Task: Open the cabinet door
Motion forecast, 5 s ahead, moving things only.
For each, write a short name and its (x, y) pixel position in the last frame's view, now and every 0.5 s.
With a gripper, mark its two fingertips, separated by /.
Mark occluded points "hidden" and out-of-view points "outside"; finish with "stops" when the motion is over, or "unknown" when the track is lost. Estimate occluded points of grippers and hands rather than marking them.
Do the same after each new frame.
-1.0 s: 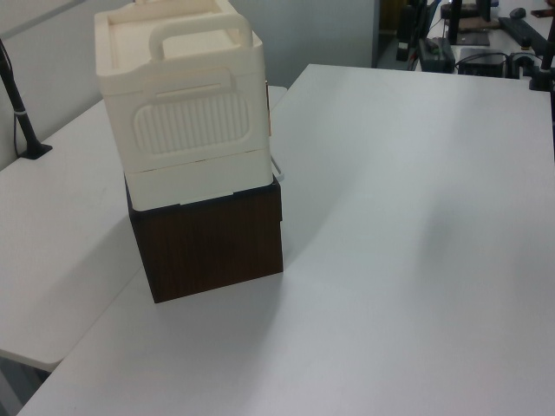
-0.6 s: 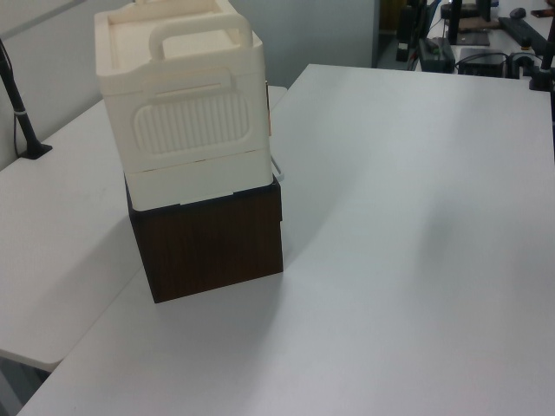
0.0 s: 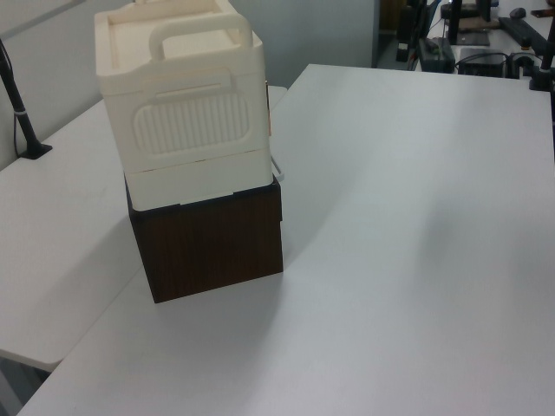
gripper: (410, 48)/(402, 62) (410, 48)/(402, 62) (407, 48)/(404, 61) (393, 42)/(396, 57) (352, 40)/(355, 52) (318, 53)/(320, 59) (290, 71)/(292, 78) (267, 87)/(269, 95) (262, 86)/(263, 91) stops

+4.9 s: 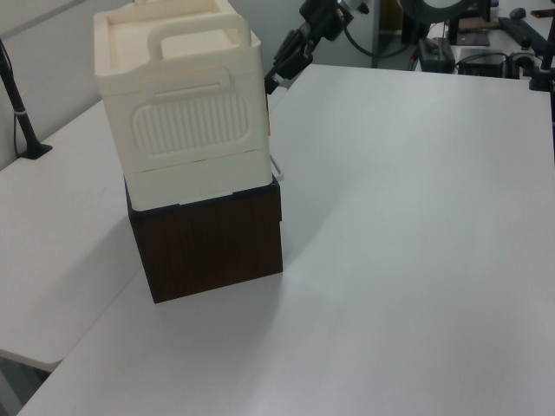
cream cabinet door: (260, 83) (262, 84) (267, 84) (282, 80) (297, 68) (300, 57) (296, 52) stops
gripper: (262, 88)/(263, 91) (272, 88)/(273, 90) (284, 86)/(285, 88) (311, 84)/(313, 89) (347, 60)/(347, 68) (369, 35)/(366, 44) (390, 18)/(383, 28) (417, 3)/(409, 13) (425, 14)/(417, 24) (426, 24)/(421, 34) (425, 31)/(419, 43)

